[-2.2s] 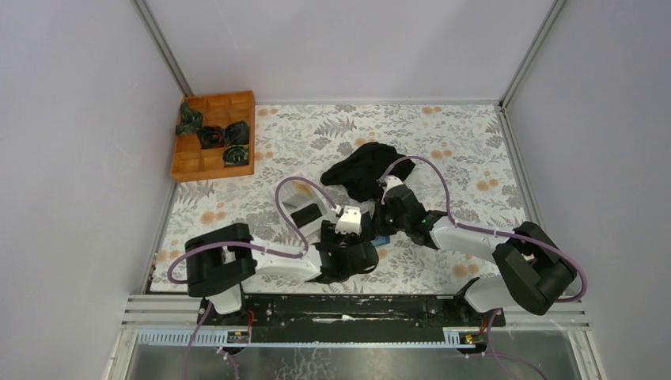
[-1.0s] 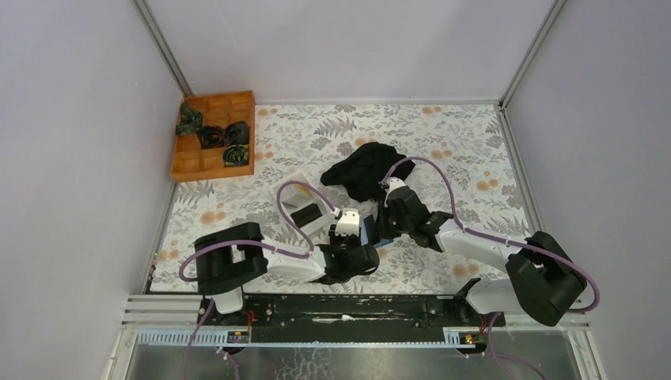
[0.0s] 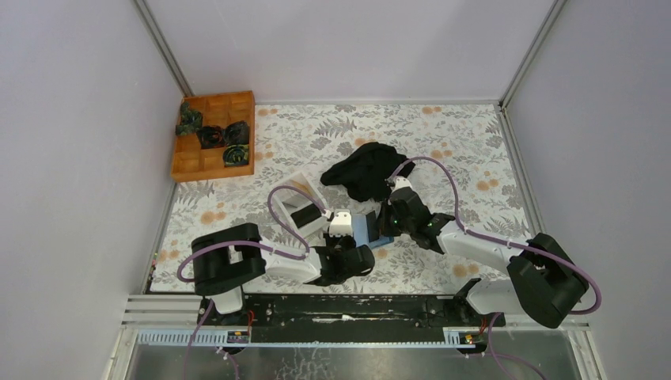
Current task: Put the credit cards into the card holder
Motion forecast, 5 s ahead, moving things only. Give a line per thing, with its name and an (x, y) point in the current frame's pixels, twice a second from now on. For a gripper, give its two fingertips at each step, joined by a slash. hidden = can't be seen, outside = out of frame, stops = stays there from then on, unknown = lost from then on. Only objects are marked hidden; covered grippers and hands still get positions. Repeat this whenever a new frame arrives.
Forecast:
robot's right gripper: (374, 226)/(374, 226) (377, 224)/(377, 224) (376, 225)/(376, 225) (374, 229)/(374, 229) (373, 230)/(373, 230) (373, 233)/(373, 233) (371, 233)/(371, 233) (370, 233)/(370, 233) (368, 234)/(370, 234) (369, 237)/(376, 238) (377, 238)/(380, 239)

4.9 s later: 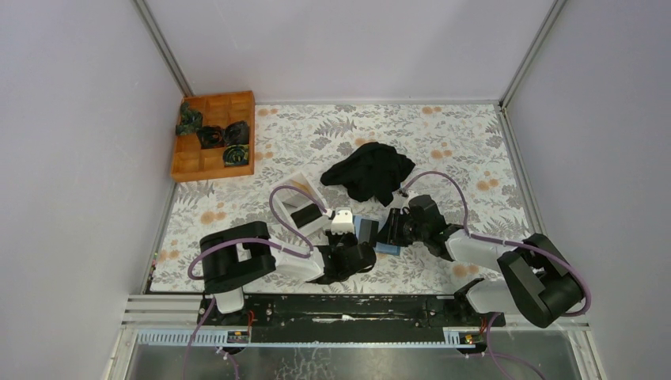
robot's left gripper: (348, 235)/(348, 235) (350, 235)/(350, 235) (350, 235)/(350, 235) (351, 234)/(351, 234) (351, 234)/(351, 234) (341, 238)/(353, 238) (321, 234)/(348, 234) (305, 216)/(331, 213) (299, 181)/(322, 176) (284, 179)/(299, 176) (288, 178)/(301, 177)

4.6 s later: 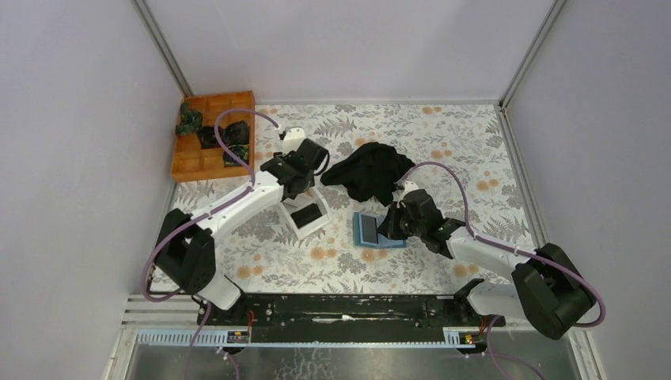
orange credit card: (301, 188) (301, 188) (301, 188) (301, 188) (302, 189) (301, 192) (300, 191) (300, 191) (300, 189) (299, 182) (319, 186)
robot's left gripper: (286, 179)/(300, 177) (289, 177)/(302, 176) (288, 181)/(303, 180) (290, 184)/(298, 184) (293, 183)/(293, 183) (292, 184)/(292, 184) (293, 179)/(293, 179) (291, 180)/(292, 180) (292, 179)/(292, 179) (293, 172)/(293, 172) (311, 176)/(311, 176)
robot's right gripper: (378, 230)/(378, 230) (378, 227)/(378, 227) (379, 228)/(379, 228) (380, 228)/(380, 228) (380, 228)/(380, 228) (380, 229)/(380, 229) (380, 229)/(380, 229) (380, 229)/(380, 229) (380, 229)/(380, 229) (383, 227)/(383, 227) (376, 216)/(382, 214)

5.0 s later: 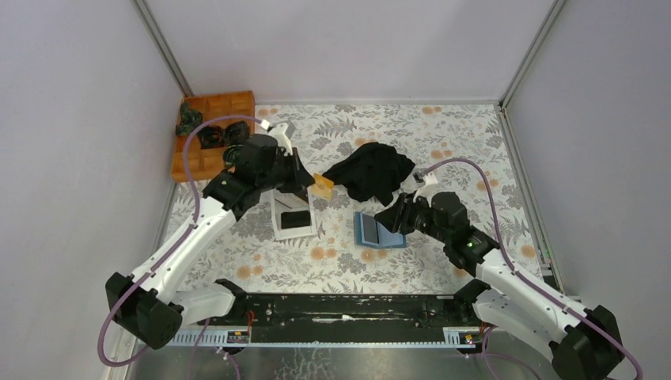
orange credit card: (321, 187) (344, 223) (352, 247) (355, 248) (361, 249) (362, 246) (363, 237) (364, 230) (363, 227) stops
robot's left gripper: (314, 179)/(314, 179) (337, 213)/(337, 213) (345, 233)/(345, 233) (350, 235)/(350, 235) (356, 234)/(356, 234) (358, 221)/(361, 225) (359, 212)/(361, 212) (352, 210)/(351, 212) (348, 211)/(348, 212) (352, 219)/(353, 221) (357, 222)/(357, 222)
robot's right gripper: (375, 216)/(382, 214) (372, 220)/(379, 213) (371, 235)/(375, 227) (368, 245)/(371, 239) (366, 247)/(367, 245) (366, 246)/(366, 246) (367, 236)/(367, 236) (366, 230)/(366, 230) (366, 228)/(366, 228) stops

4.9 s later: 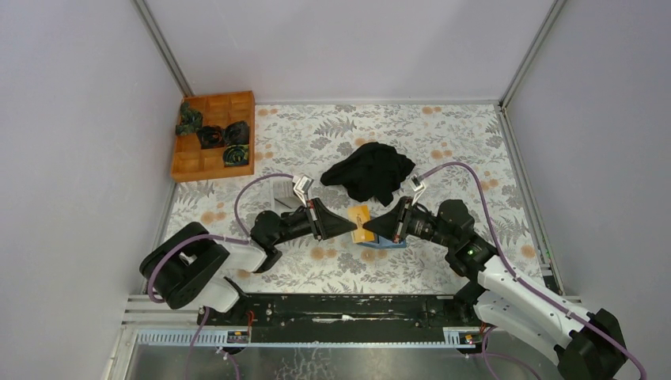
orange credit card: (361, 224) (365, 220) (373, 218) (380, 222) (375, 228) stops
robot's left gripper: (357, 222)/(357, 222) (358, 221)/(358, 221) (376, 212)/(376, 212) (372, 227)/(372, 227) stops
robot's right gripper: (364, 224)/(364, 224) (364, 225)/(367, 224) (383, 221)/(389, 220) (395, 223)/(396, 223) (393, 228)/(393, 228) (395, 234)/(395, 234) stops

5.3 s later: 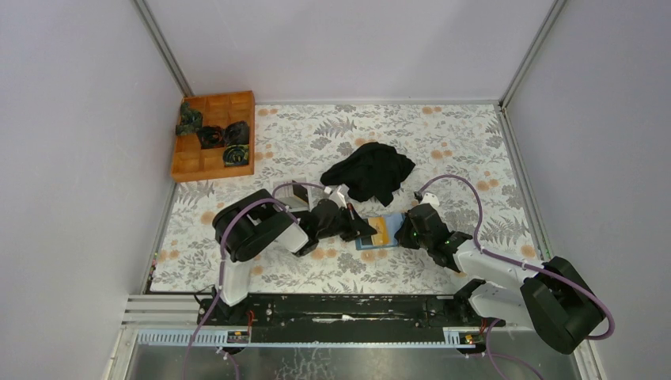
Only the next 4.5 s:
robot's right gripper: (396, 235)/(396, 235) (396, 234)/(396, 234) (396, 234)/(396, 234) (397, 234)/(397, 234) (408, 233)/(409, 233) stops

